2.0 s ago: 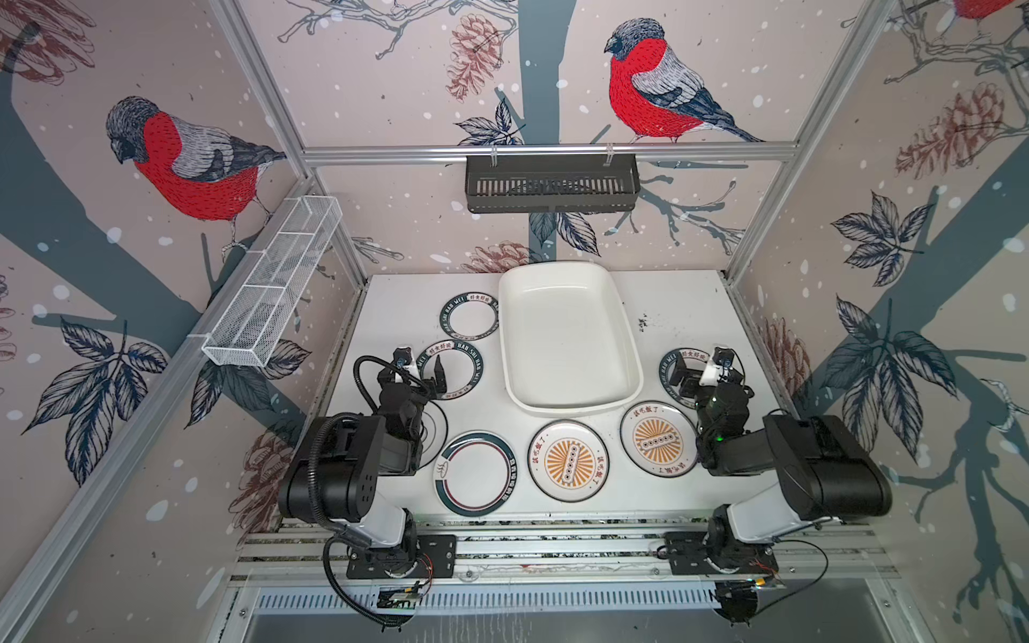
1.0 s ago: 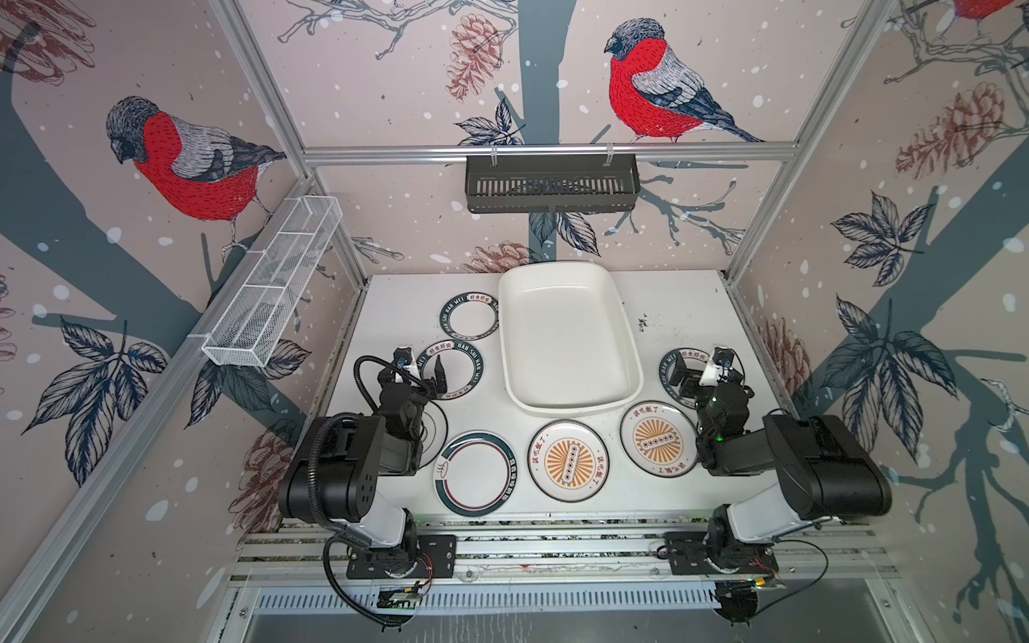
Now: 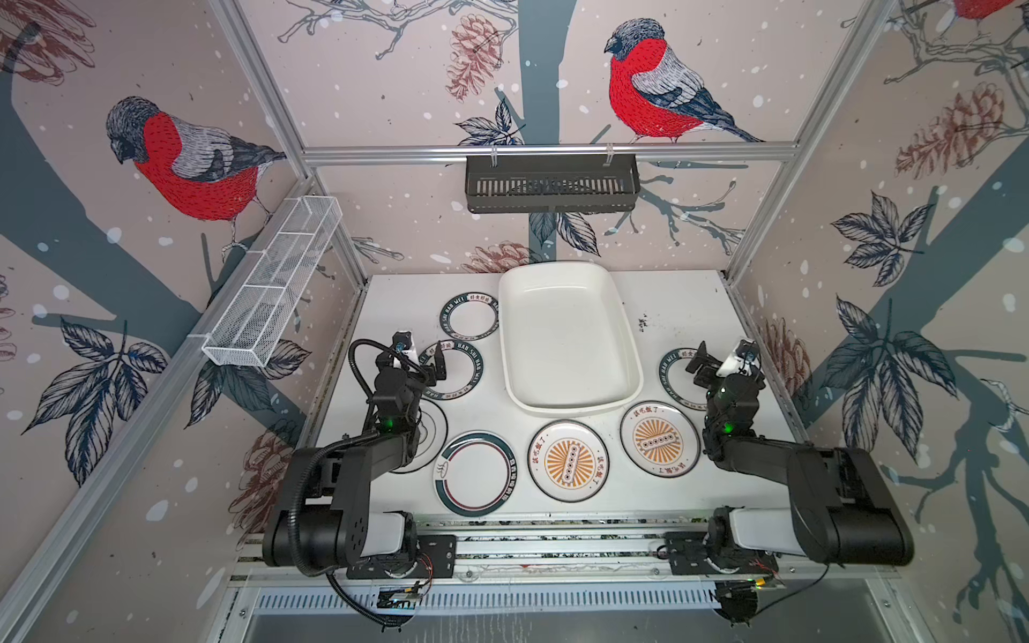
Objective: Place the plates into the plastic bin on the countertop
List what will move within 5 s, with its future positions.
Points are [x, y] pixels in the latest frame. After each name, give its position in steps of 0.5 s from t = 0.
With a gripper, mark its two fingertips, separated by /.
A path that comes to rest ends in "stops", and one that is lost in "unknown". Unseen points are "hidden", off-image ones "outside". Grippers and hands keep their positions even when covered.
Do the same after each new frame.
white plate with green lettered rim: [695, 379] [695, 379] [695, 379] [695, 379] [695, 379] [695, 379] [695, 379] [695, 379] [696, 378] [702, 370] [695, 337]
left gripper: [421, 344]/[439, 342] [439, 321]/[452, 324] [463, 309]/[477, 317] [480, 313]/[494, 324] [485, 315]/[498, 325] [486, 315]/[500, 326] [486, 315]/[500, 326] [483, 314]/[498, 324] [479, 306]/[494, 316] stops
right gripper: [703, 342]/[696, 358] [712, 335]/[698, 352] [732, 364]/[714, 378] [732, 388]/[722, 396] [724, 397]/[719, 403] [717, 396]/[716, 404] [714, 397]/[714, 403] [714, 399]/[714, 403] [715, 400]/[715, 403] [723, 393]/[723, 397] [718, 356]/[718, 361]

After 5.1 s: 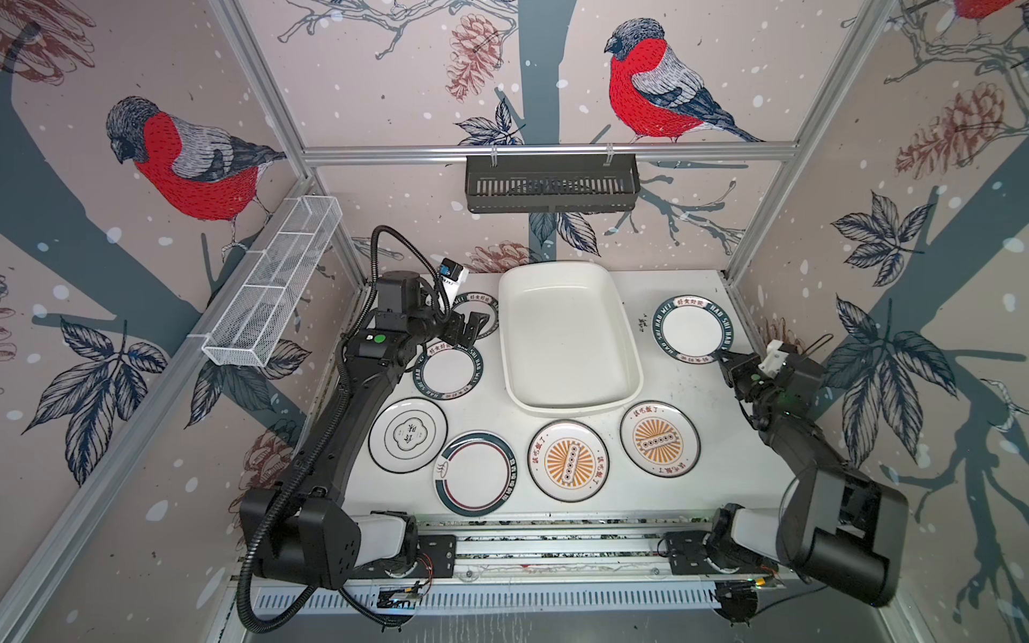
white plate with green lettered rim: [693, 330] [638, 299] [593, 301] [548, 302] [545, 308] stops
right gripper: [717, 349]/[717, 354] [669, 315]/[669, 320] [623, 311]/[623, 316] [577, 307]/[577, 312] [572, 311]/[572, 316] [569, 313]/[569, 319] [568, 313]/[568, 320] [578, 302]/[579, 310] [605, 317]/[608, 326] [669, 377]/[672, 388] [671, 408]/[674, 418]

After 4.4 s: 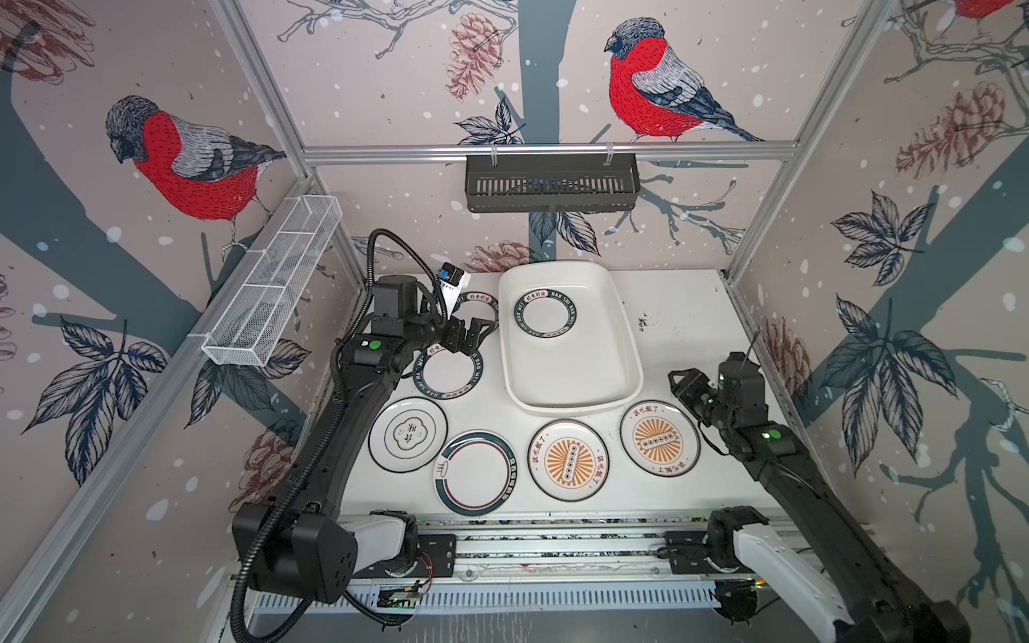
orange sunburst plate: [659, 439] [659, 439] [659, 439] [659, 439] [657, 435] [656, 432] [657, 433] [659, 434] [664, 429] [666, 423] [674, 421]
left gripper: [482, 313]/[497, 325] [484, 316]/[499, 326] [486, 318]/[500, 328] [487, 320]/[502, 330] [489, 321]/[504, 331] [490, 323]/[505, 333] [490, 328]/[505, 338] stops
right gripper: [669, 373]/[672, 384] [671, 404]/[674, 414] [673, 435]/[675, 444] [673, 460]/[675, 467] [673, 457]/[675, 463] [675, 454]/[677, 460] [678, 454]/[680, 460] [682, 455]/[684, 460] [686, 451]/[687, 456] [690, 448]/[691, 453] [696, 444]/[698, 448]

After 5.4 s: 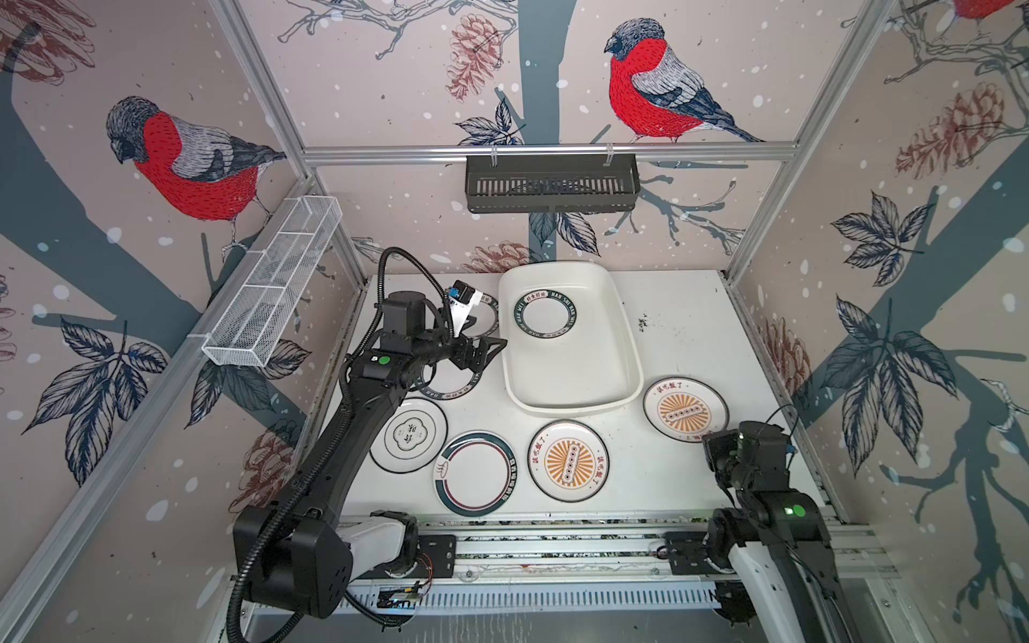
orange sunburst plate: [685, 410] [698, 386] [701, 363] [670, 339] [625, 315] [584, 302] [553, 302] [543, 307] stops
right gripper: [704, 434]/[706, 439] [714, 415]/[715, 420] [717, 391]/[719, 395] [691, 363]/[693, 368] [648, 336]/[650, 341] [606, 320]/[608, 325] [579, 310]/[579, 315] [569, 310]/[569, 315] stops

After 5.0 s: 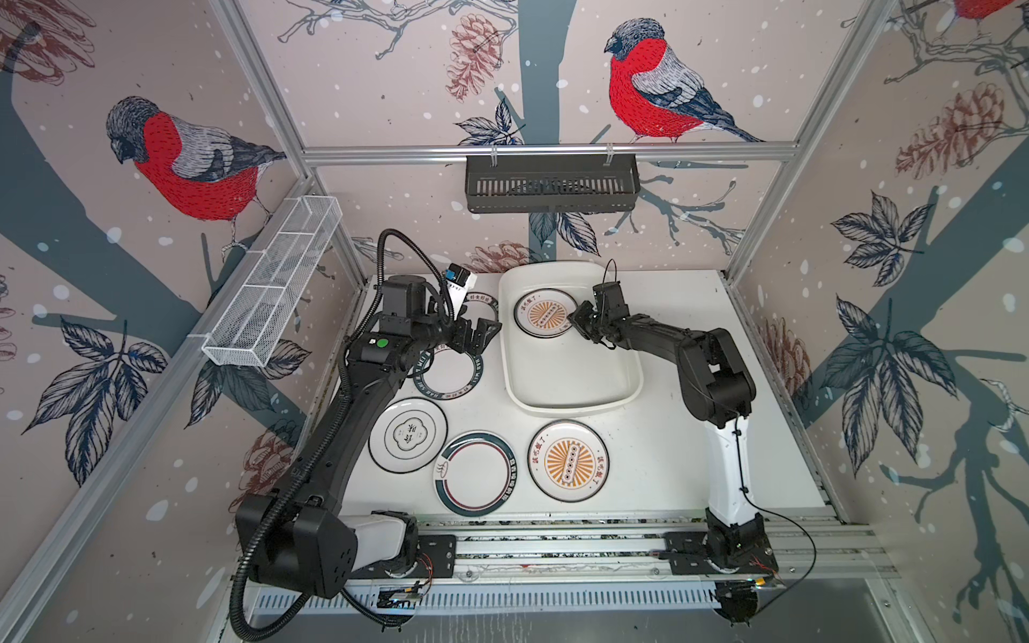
right gripper: [568, 313]/[568, 318] [566, 310]/[568, 318] [576, 301]/[577, 309] [613, 356]/[617, 363] [625, 429]/[628, 435] [613, 457]/[615, 464] [607, 462]/[609, 468] stops

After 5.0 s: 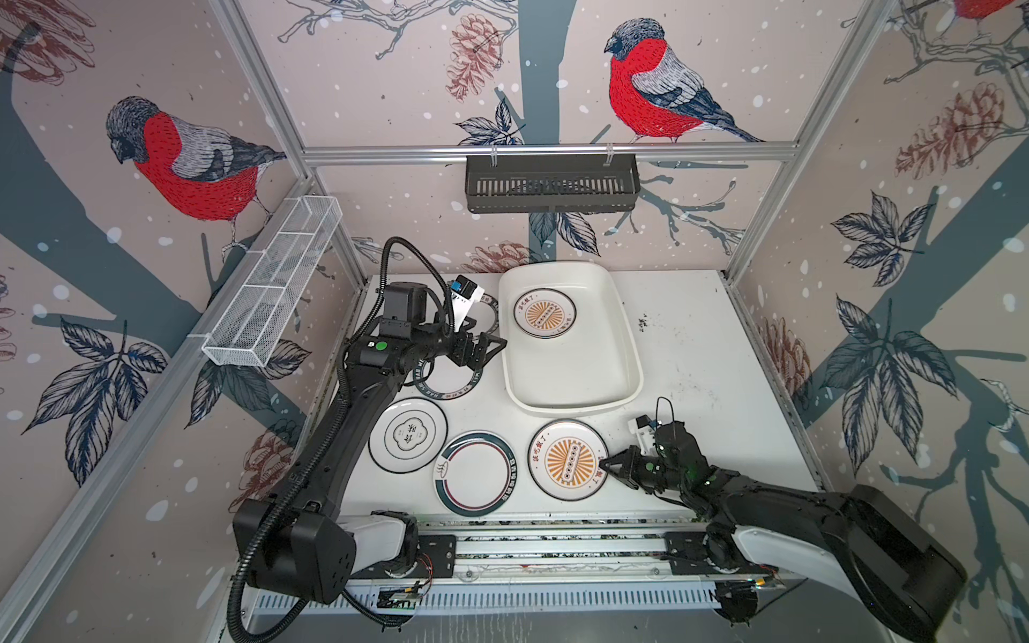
orange sunburst plate: [569, 460] [569, 460] [568, 465] [568, 465] [566, 466] [563, 466] [558, 452] [549, 401] [542, 345] [548, 301] [547, 294]
left gripper: [492, 331]/[506, 342] [492, 331]/[506, 342] [494, 328]/[508, 339] [494, 325]/[508, 336] [494, 322]/[508, 333] [494, 320]/[508, 331] [491, 315]/[506, 326] [481, 308]/[496, 317] stops
right gripper: [600, 461]/[601, 466] [601, 463]/[603, 468] [600, 466]/[601, 469] [600, 466]/[601, 469] [598, 466]/[600, 469] [595, 461]/[597, 464] [590, 444]/[592, 447] [582, 396]/[584, 399] [572, 342]/[573, 346] [576, 302]/[576, 306] [573, 294]/[573, 297]

